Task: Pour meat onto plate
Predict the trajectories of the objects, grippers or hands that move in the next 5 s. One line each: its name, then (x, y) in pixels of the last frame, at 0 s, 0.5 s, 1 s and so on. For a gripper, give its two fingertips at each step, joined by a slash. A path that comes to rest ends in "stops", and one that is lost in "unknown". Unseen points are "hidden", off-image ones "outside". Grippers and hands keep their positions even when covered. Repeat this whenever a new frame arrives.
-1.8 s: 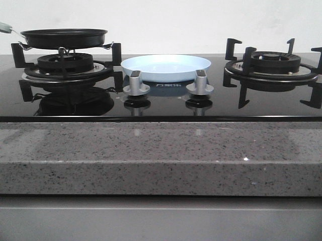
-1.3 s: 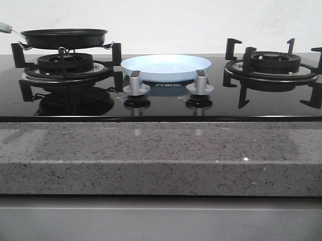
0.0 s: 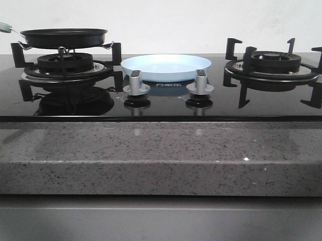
light blue plate: (166, 68) (166, 68) (166, 68) (166, 68) (166, 68) (166, 68) (165, 68) (166, 69) (167, 65) (165, 37) (162, 24)
robot's right gripper: outside outside outside (252, 14)/(277, 17) (215, 35)/(232, 38) (204, 59)/(218, 61) (208, 63)/(215, 64) (208, 63)/(214, 64) (209, 63)/(211, 63) (214, 15)/(216, 16) (217, 4)/(219, 5)

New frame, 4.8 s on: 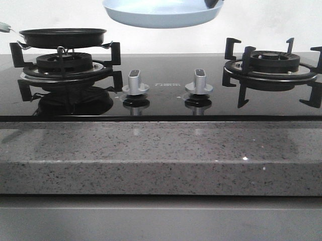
light blue plate: (163, 9) (161, 46) (166, 70) stops
black frying pan: (63, 38) (63, 38) (63, 38) (63, 38) (63, 38) (63, 38) (63, 38) (64, 38) (65, 37) (68, 35) (69, 28)
robot's right gripper: (218, 1)/(219, 2) (222, 36)/(224, 36) (224, 53)/(226, 54) stops

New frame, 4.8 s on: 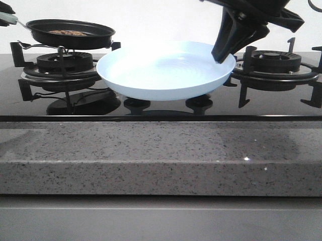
black frying pan: (69, 34) (69, 20) (76, 0) (112, 4) (130, 9) (123, 2) (129, 0) (131, 0) (133, 0) (137, 0) (128, 0)
brown meat pieces: (67, 34) (66, 20) hidden hidden (128, 19) (118, 16) (139, 54) (145, 73) stops

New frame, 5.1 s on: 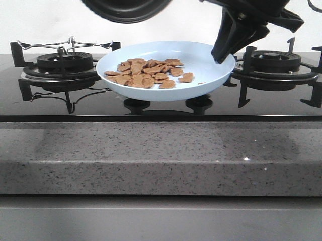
black frying pan: (126, 0) (76, 0) (64, 8) (69, 32) (69, 36) stops
robot's left gripper: outside outside outside outside (1, 8)/outside outside outside outside outside outside outside
robot's right gripper: (224, 53)/(226, 54) (224, 53)/(226, 54) (224, 53)/(226, 54) (224, 53)/(226, 54) (224, 53)/(226, 54) (224, 53)/(226, 54) (224, 53)/(226, 54) (224, 53)/(226, 54) (224, 53)/(226, 54) (224, 53)/(226, 54) (224, 46)/(226, 47)

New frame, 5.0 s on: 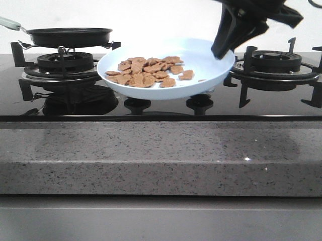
light blue plate: (166, 69) (170, 41) (170, 60) (169, 71) stops
brown meat pieces: (147, 72) (155, 44) (157, 62) (157, 71) stops
robot's right gripper: (224, 47)/(226, 47) (227, 23)/(229, 23) (214, 58)/(215, 58) (208, 52)/(221, 55) outside outside outside outside outside outside outside

